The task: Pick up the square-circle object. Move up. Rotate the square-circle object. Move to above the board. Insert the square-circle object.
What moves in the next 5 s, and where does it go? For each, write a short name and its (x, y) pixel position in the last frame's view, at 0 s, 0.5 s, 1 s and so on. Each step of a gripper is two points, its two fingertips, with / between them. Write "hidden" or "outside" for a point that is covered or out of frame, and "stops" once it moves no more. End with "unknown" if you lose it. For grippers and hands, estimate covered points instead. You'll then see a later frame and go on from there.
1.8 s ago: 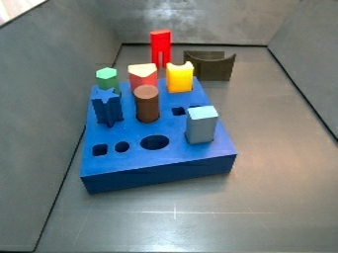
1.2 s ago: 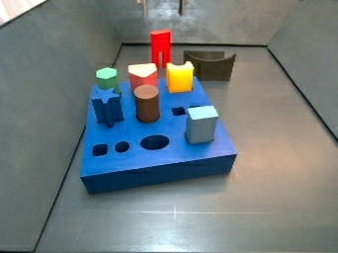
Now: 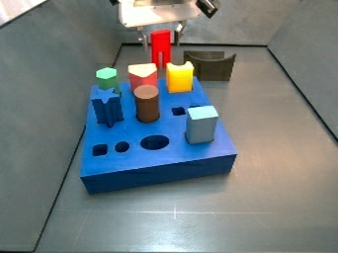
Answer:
red square-circle object: (161, 49) (161, 49) (161, 48) (163, 46) (161, 28) (154, 15) (149, 6) stops
gripper: (176, 46)/(149, 51) (168, 48)/(156, 50) (169, 47)/(157, 50) (169, 46)/(157, 48) (169, 28)/(156, 30) (161, 11)/(147, 13) outside outside outside outside outside

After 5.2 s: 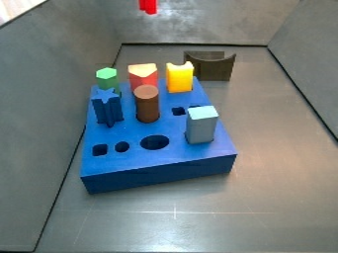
red square-circle object: (148, 6) (148, 6) (147, 6) (146, 6) (146, 5) (147, 5) (147, 5) (147, 7) (146, 17) (147, 39) (148, 55)
gripper: outside outside outside outside outside outside outside outside (139, 16)/(155, 16) (141, 39)/(156, 40) (136, 56)/(163, 57)

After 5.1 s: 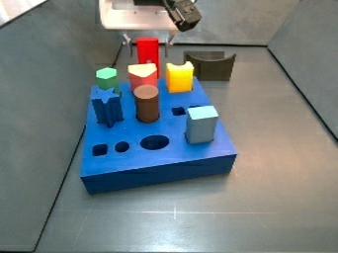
gripper: (135, 56)/(166, 56) (133, 38)/(166, 38) (131, 27)/(165, 25) (132, 29)/(164, 24) (135, 31)/(160, 22) (140, 32)/(156, 21) (146, 32)/(150, 21) (153, 32)/(144, 21) (158, 31)/(139, 22) (162, 30)/(135, 23) (165, 28)/(132, 25)

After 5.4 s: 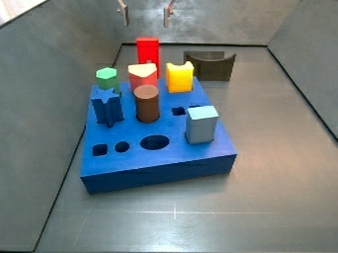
red square-circle object: (148, 58) (148, 58) (149, 53) (151, 41) (153, 24) (155, 10) hidden hidden hidden hidden (140, 7)
gripper: (165, 27)/(131, 26) (164, 41)/(131, 41) (158, 58)/(139, 58) (159, 48)/(144, 49) (163, 25)/(146, 26) outside outside outside outside outside outside

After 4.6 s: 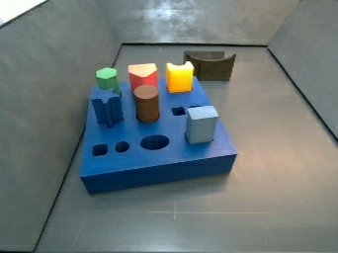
red square-circle object: hidden (138, 10) (125, 21) (115, 39) (107, 65) (98, 91) (94, 107) (99, 111) (102, 113) (102, 116) (103, 118)
gripper: outside outside (143, 15)/(108, 15) (130, 47)/(96, 49) (127, 78)/(95, 80) (117, 99)/(87, 101) (112, 111)/(83, 112) (116, 113)/(88, 115) (120, 116)/(92, 117) (117, 119)/(89, 120) (121, 121)/(93, 122)

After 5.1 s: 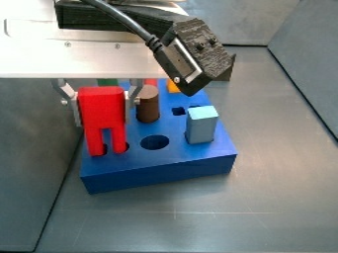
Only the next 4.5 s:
red square-circle object: (104, 119) (104, 118) (107, 117) (110, 116) (113, 118) (119, 122) (120, 125) (121, 127) (124, 128) (126, 129)
blue board with holes: (156, 133) (155, 133) (155, 129) (156, 125) (159, 125) (163, 123) (164, 122) (164, 122) (167, 121) (169, 121)
light blue rectangular block: (201, 125) (201, 125) (199, 122) (200, 117) (202, 116) (205, 114) (206, 113) (206, 113) (208, 112) (209, 111)
brown cylinder: (147, 104) (147, 104) (147, 101) (148, 98) (149, 97) (152, 96) (152, 96) (153, 96) (155, 96) (156, 95)
blue star peg: hidden hidden hidden hidden (111, 102) (113, 101) (113, 100) (114, 101) (116, 100) (118, 99)
gripper: (121, 121)/(93, 122) (121, 120)/(93, 121) (121, 121)/(94, 122) (128, 115)/(102, 116) (127, 118)/(101, 121) (135, 126)/(110, 129) (137, 125)/(112, 128) (131, 131)/(106, 134) (141, 131)/(118, 134) (141, 130)/(118, 134)

